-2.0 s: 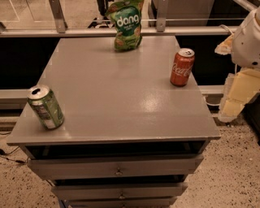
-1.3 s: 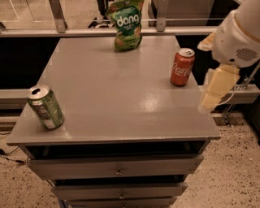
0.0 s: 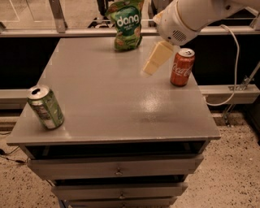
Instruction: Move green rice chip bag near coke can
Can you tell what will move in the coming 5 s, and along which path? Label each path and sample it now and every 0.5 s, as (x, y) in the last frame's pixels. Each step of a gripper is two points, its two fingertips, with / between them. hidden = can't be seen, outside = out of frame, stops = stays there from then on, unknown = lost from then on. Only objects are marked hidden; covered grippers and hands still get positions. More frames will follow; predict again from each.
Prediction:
green rice chip bag: (127, 24) (127, 24) (127, 24) (127, 24) (127, 24) (127, 24) (127, 24) (127, 24) (129, 23) (133, 21) (137, 20)
robot gripper with yellow fingers: (145, 74)/(154, 19) (135, 61)/(152, 13) (123, 48)/(148, 10) (115, 40)/(140, 9) (110, 36)/(134, 10) (109, 34)/(132, 10) (106, 31)/(130, 9) (103, 31)/(127, 11) (110, 28)/(129, 12) (121, 24)/(133, 13) (132, 20)/(137, 14)

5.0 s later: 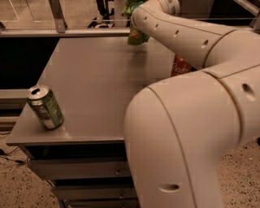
green rice chip bag: (137, 20) (149, 14) (162, 9) (158, 9) (127, 9) (134, 17) (141, 25) (146, 29) (150, 33) (152, 37) (148, 40)
robot gripper with yellow fingers: (132, 20)/(137, 14) (147, 13)/(152, 8) (163, 6)/(167, 1) (162, 5)/(165, 0) (131, 4)/(135, 0) (138, 14)/(143, 7) (145, 25)/(151, 15) (150, 30)/(154, 19) (154, 34)/(158, 23) (156, 38)/(158, 26) (151, 41)/(152, 28)

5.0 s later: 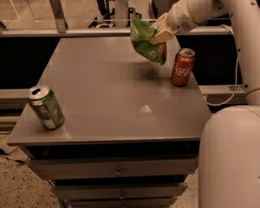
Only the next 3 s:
green rice chip bag: (148, 40) (147, 48) (145, 56) (142, 71) (142, 73) stops
robot gripper with yellow fingers: (151, 41)/(152, 28) (150, 47)/(151, 34) (152, 56)/(148, 38) (156, 66)/(153, 27) (156, 67)/(154, 25) (165, 64)/(166, 21) (178, 62)/(188, 20)

